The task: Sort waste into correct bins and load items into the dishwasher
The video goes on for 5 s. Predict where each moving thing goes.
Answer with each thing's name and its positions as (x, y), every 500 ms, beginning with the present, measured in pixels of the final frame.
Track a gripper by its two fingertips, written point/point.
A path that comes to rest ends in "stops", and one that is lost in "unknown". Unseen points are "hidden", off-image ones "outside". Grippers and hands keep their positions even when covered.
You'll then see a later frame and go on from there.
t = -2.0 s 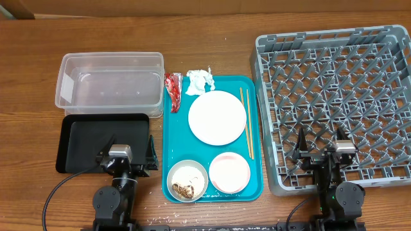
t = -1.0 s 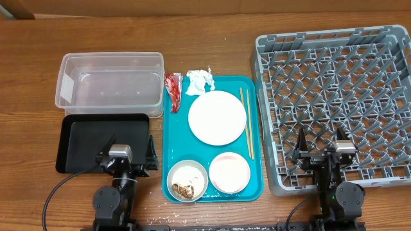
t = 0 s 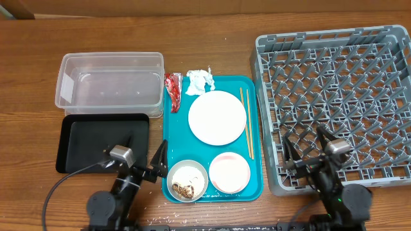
white cup: (229, 172) (229, 172) (229, 172) (228, 167) (222, 144) (220, 119) (234, 121) (235, 119) (252, 118) (297, 136) (293, 149)
robot's left gripper: (134, 132)/(164, 140) (145, 119)/(176, 127) (199, 148)/(224, 158) (213, 169)/(228, 177) (213, 164)/(214, 164) (214, 106)/(215, 106) (223, 116)/(224, 116) (223, 117)/(223, 117) (210, 105)/(219, 110) (153, 110)/(184, 105) (125, 109)/(161, 103)
robot's right gripper: (287, 138)/(320, 129) (290, 125)/(325, 120) (286, 108)/(318, 114) (289, 109)/(321, 118) (289, 110)/(321, 120) (264, 109)/(280, 101) (235, 141)/(238, 116) (232, 135)/(236, 114) (257, 119)/(270, 108) (299, 151)/(320, 158) (293, 148)/(319, 156)

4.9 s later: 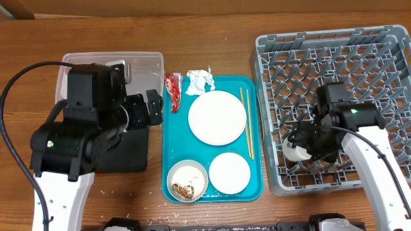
white cup: (295, 148) (288, 151) hidden hidden hidden (288, 150) stops
small pink bowl: (229, 173) (229, 173) (230, 171) (231, 165) (248, 149) (327, 96) (362, 80) (355, 88) (337, 84) (338, 82) hidden
robot's right gripper: (293, 148)/(317, 156) (274, 143)/(295, 140) (241, 167)/(256, 161) (248, 168)/(252, 166) (265, 143)/(265, 143) (354, 102)/(354, 103) (380, 109)/(380, 109) (368, 110)/(368, 110) (353, 103)/(353, 103) (357, 100)/(357, 100) (354, 100)/(354, 100)

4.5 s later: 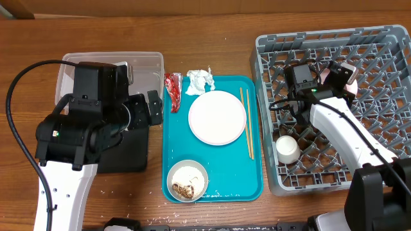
small pink bowl: (338, 82) hidden hidden (313, 101) (313, 101) (313, 101) (313, 101) (313, 101) (313, 101) (313, 101) hidden
large pink plate: (217, 117) (217, 117) (217, 117) (217, 117) (217, 117) (209, 126) (254, 109) (312, 84) (371, 59) (356, 77) (351, 87)
robot's right gripper: (357, 100)/(357, 100) (354, 100)/(354, 100) (325, 105)/(345, 108) (241, 112)/(262, 113) (229, 142)/(244, 149) (234, 147)/(234, 147) (241, 116)/(241, 116) (356, 84)/(357, 84) (390, 86)/(390, 86) (378, 95)/(378, 95) (346, 90)/(364, 92)

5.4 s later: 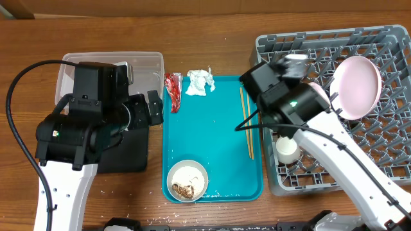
wooden chopstick: (245, 123) (245, 123) (245, 123) (255, 110) (265, 98) (274, 85) hidden (275, 96) stops
wooden chopstick: (250, 124) (250, 124) (250, 124) (251, 124) (251, 124) (252, 124) (252, 124) (252, 124) (252, 124) (244, 131) (264, 86)
robot's right gripper: (280, 97)/(304, 98) (239, 118)/(253, 117) (244, 124)/(256, 122) (242, 130)/(243, 130) (243, 117)/(243, 117) (279, 88)/(279, 88) (252, 103)/(265, 100) (244, 121)/(256, 118) (246, 129)/(258, 126) (248, 133)/(248, 133) (256, 83)/(256, 83)

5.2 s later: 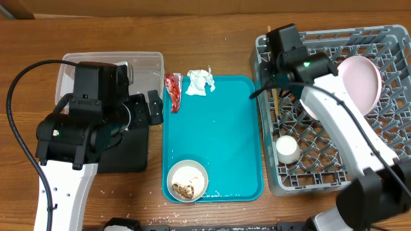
wooden chopstick: (273, 67) (275, 101) stops
grey bowl: (187, 181) (187, 181) (187, 181) (187, 181) (187, 181) (187, 181) (187, 181) (187, 181) (187, 181) (188, 179) (189, 171)
white rice: (188, 179) (188, 179) (188, 179) (188, 179) (188, 179) (188, 179) (188, 179) (188, 179) (188, 179) (188, 178) (189, 171)
brown food scrap: (183, 190) (183, 190) (183, 190) (183, 190) (183, 190) (183, 190) (183, 190) (183, 190) (183, 190) (183, 188) (182, 177)
robot's left gripper: (125, 110)/(162, 103) (125, 110)/(162, 103) (125, 110)/(162, 103) (125, 110)/(162, 103) (125, 110)/(162, 103) (125, 110)/(162, 103) (125, 110)/(162, 103) (131, 113)/(166, 105) (197, 146)/(223, 147) (201, 167)/(215, 168) (207, 175)/(207, 175)
robot's right gripper: (277, 78)/(278, 78) (270, 93)/(285, 90) (259, 116)/(297, 101) (322, 101)/(371, 101) (318, 127)/(357, 132) (308, 127)/(342, 131) stops

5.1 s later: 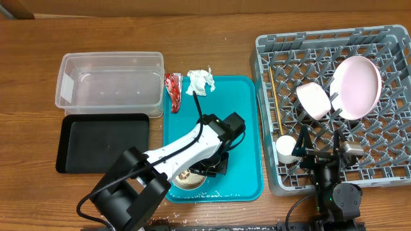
grey bowl: (189, 169) (178, 150) (150, 134) (125, 134) (106, 135) (103, 131) (131, 114) (192, 87) (278, 59) (287, 75) (289, 81)
white rice: (189, 169) (178, 150) (149, 137) (126, 146) (112, 158) (110, 157) (107, 155) (105, 154) stops
brown food scrap: (182, 175) (173, 156) (148, 143) (120, 151) (92, 167) stops
robot's left gripper: (207, 175)/(207, 175) (203, 144)/(204, 144) (153, 126)/(154, 126) (121, 129)/(121, 129) (110, 134)/(110, 134) (107, 130)/(107, 130) (125, 129)/(125, 129) (200, 89)/(200, 89) (285, 66)/(285, 66) (294, 75)/(294, 75) (288, 83)/(296, 82)

